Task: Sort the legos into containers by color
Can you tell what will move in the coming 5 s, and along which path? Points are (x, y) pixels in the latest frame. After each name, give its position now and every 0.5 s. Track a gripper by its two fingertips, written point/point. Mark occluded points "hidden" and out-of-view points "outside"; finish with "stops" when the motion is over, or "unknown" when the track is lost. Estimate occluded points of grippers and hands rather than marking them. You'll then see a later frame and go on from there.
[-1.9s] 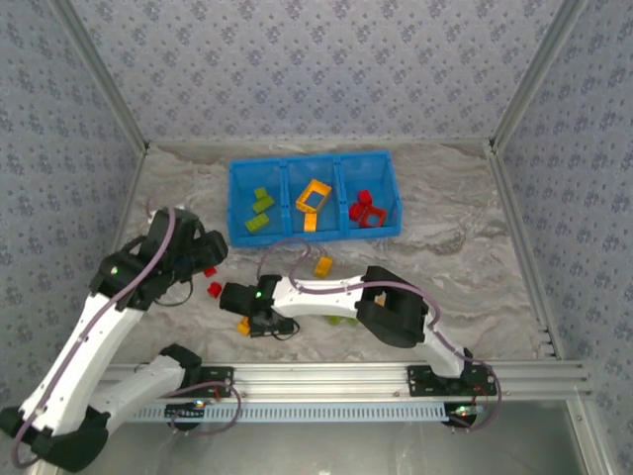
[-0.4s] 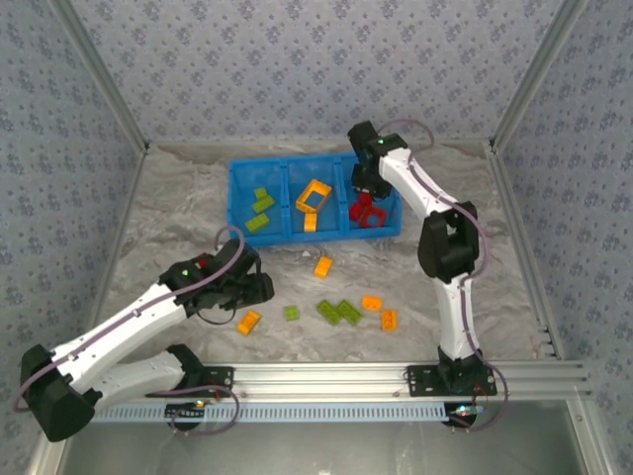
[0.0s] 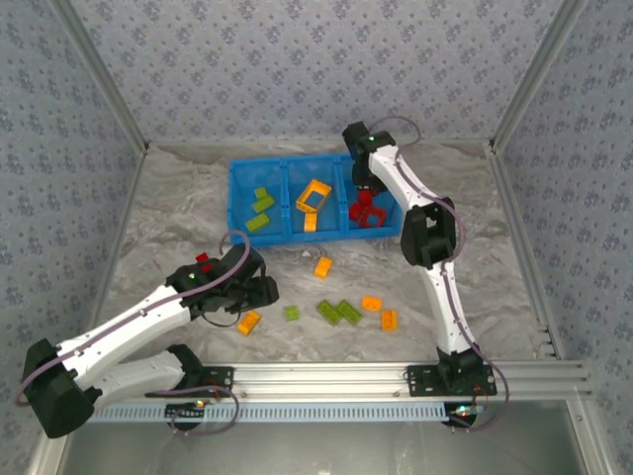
small green lego brick: (292, 313) (292, 313) (292, 313) hidden hidden hidden hidden (271, 212) stops
robot's left gripper: (251, 300)/(272, 294) (263, 308)/(284, 300) (275, 315)/(297, 306) (282, 317)/(299, 313) (281, 299)/(292, 298) (244, 224)/(254, 220) (259, 197)/(268, 194) (260, 214)/(275, 207) (250, 200)/(270, 189) (165, 250)/(187, 230) (145, 301)/(167, 280)
robot's right gripper: (371, 187)/(380, 188) (363, 192)/(381, 190) (376, 158)/(399, 161) (369, 217)/(392, 221) (359, 271)/(377, 269) (334, 295)/(352, 283) (309, 273)/(330, 260) (296, 271)/(317, 259) (268, 252)/(291, 238) (218, 269)/(238, 254) (199, 278)/(221, 263)

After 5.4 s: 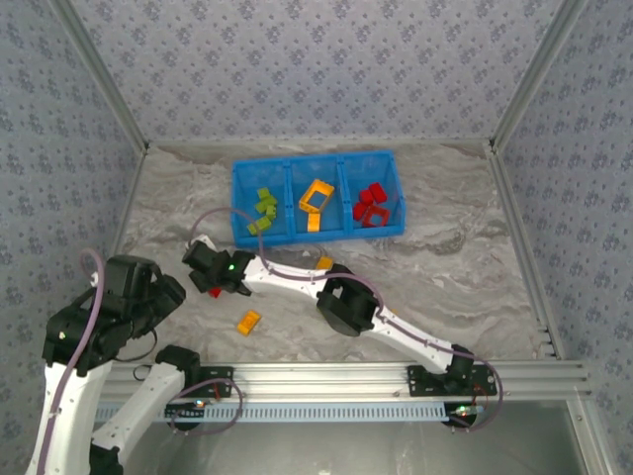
long red lego brick: hidden hidden (212, 222) hidden hidden (363, 186) (361, 185) stops
long green lego brick: hidden (329, 313) (329, 313) (329, 313) (329, 313) (329, 313) (329, 313) (329, 313) (329, 313) (321, 303) (277, 256)
robot's left gripper: (151, 311)/(173, 291) (165, 314)/(186, 296) (172, 295)/(195, 282) (225, 252)/(246, 246) (291, 260)/(313, 260) (305, 259)/(329, 255) (306, 264)/(330, 259) (310, 302)/(333, 290) (312, 318)/(332, 300) (321, 312)/(330, 304) (283, 273)/(291, 266)
robot's right gripper: (201, 276)/(219, 263) (208, 271)/(217, 265) (208, 244)/(218, 238) (316, 190)/(329, 188) (371, 181)/(381, 182) (361, 183)/(372, 185) (358, 184)/(373, 187) (360, 206)/(388, 204) (376, 264)/(403, 258) (390, 259)/(418, 253) (379, 267)/(404, 257)

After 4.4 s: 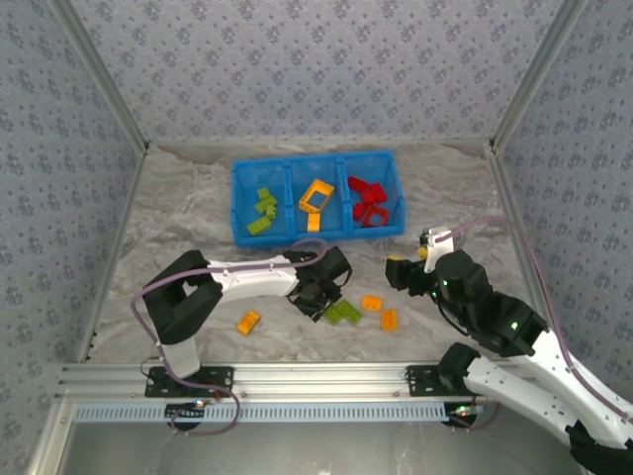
long green lego brick: (329, 313) (286, 265) (251, 221) (254, 201) (256, 203) (253, 208) (251, 209) (251, 209) (251, 209) hidden hidden
robot's left gripper: (320, 315)/(331, 304) (296, 288)/(304, 281) (236, 213)/(244, 207) (248, 190)/(256, 187) (251, 201)/(259, 199) (247, 194)/(264, 191) (189, 179)/(210, 169) (156, 276)/(174, 260) (159, 306)/(177, 290) (164, 317)/(182, 302) (193, 289)/(211, 275)
robot's right gripper: (390, 258)/(418, 252) (385, 266)/(411, 257) (329, 261)/(353, 247) (290, 226)/(316, 213) (298, 217)/(323, 205) (296, 222)/(320, 211) (244, 272)/(263, 253) (207, 301)/(224, 279) (211, 294)/(226, 279) (213, 287)/(221, 279) (249, 238)/(259, 231)

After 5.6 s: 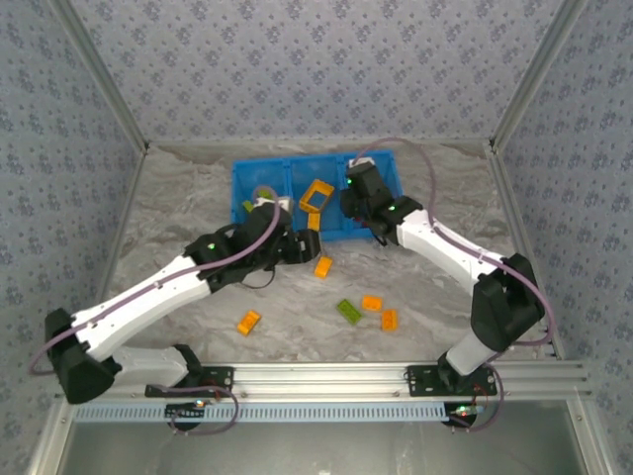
long green lego brick: (348, 312) (348, 312) (348, 312) (348, 312) (348, 312) (348, 312) (318, 276) (288, 241) (263, 199) (269, 187) (279, 189)
short orange lego brick: (372, 303) (372, 303) (372, 303) (372, 303) (372, 303) (372, 303) hidden hidden hidden (411, 287) (411, 287)
robot's left gripper: (291, 244)/(314, 241) (334, 229)/(359, 231) (342, 224)/(367, 227) (338, 246)/(363, 248) (333, 292)/(357, 281) (342, 316)/(360, 301) (348, 314)/(356, 307) (310, 265)/(320, 260) (249, 198)/(258, 193) (266, 188)/(276, 183) (263, 192)/(279, 184)
robot's right gripper: (348, 196)/(359, 195) (364, 198)/(374, 198) (355, 198)/(365, 198) (357, 194)/(374, 193) (378, 229)/(406, 224) (391, 271)/(417, 261) (391, 279)/(417, 268) (365, 274)/(390, 261) (309, 234)/(334, 223) (305, 214)/(330, 206) (310, 208)/(336, 202)

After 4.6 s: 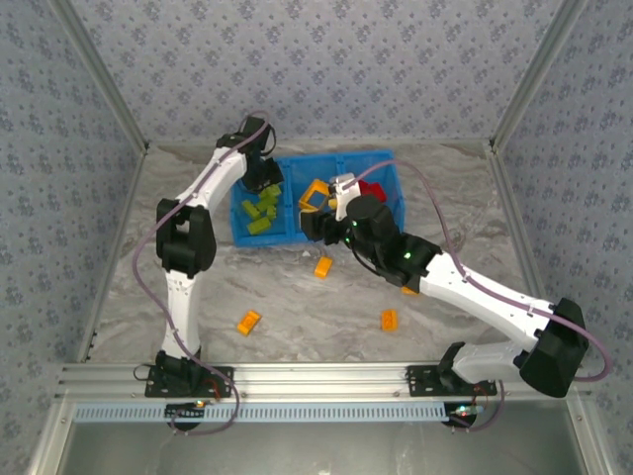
short orange lego brick: (411, 287) (411, 287) (411, 287) (411, 287) (411, 287) (411, 287) (407, 277) hidden (332, 218) stops
robot's left gripper: (266, 189)/(277, 183) (261, 192)/(279, 183) (254, 198)/(280, 189) (284, 272)/(311, 274) (328, 268)/(354, 279) (338, 262)/(363, 274) (336, 260)/(361, 270) (260, 217)/(288, 215) (245, 240)/(273, 237) (242, 246)/(270, 243) (243, 259)/(270, 253)
robot's right gripper: (304, 212)/(330, 204) (320, 210)/(347, 205) (349, 230)/(375, 228) (396, 251)/(420, 259) (409, 267)/(421, 290) (408, 282)/(414, 301) (408, 278)/(412, 287) (329, 215)/(339, 218) (328, 213)/(338, 214) (322, 218)/(340, 218) (331, 223)/(351, 219)

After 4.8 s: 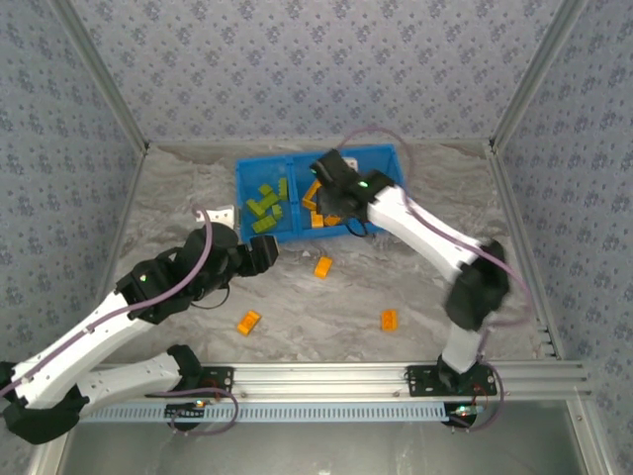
long orange lego brick: (248, 322) hidden hidden (249, 322) (263, 305) (293, 259) (323, 213) (331, 201) (332, 206) stops
robot's left gripper: (243, 248)/(271, 243) (233, 303)/(261, 296) (232, 330)/(261, 325) (234, 327)/(261, 322) (250, 325)/(267, 323) (271, 300)/(283, 299) (315, 216)/(326, 214) (320, 206)/(331, 204) (320, 205)/(337, 202) (303, 189)/(321, 185) (247, 246)/(268, 244)
robot's right gripper: (326, 203)/(347, 204) (332, 290)/(348, 273) (320, 336)/(328, 311) (319, 332)/(329, 307) (315, 327)/(327, 304) (322, 289)/(338, 270) (351, 220)/(375, 211) (352, 199)/(377, 195) (354, 207)/(379, 203) (345, 238)/(368, 237) (325, 251)/(347, 255)

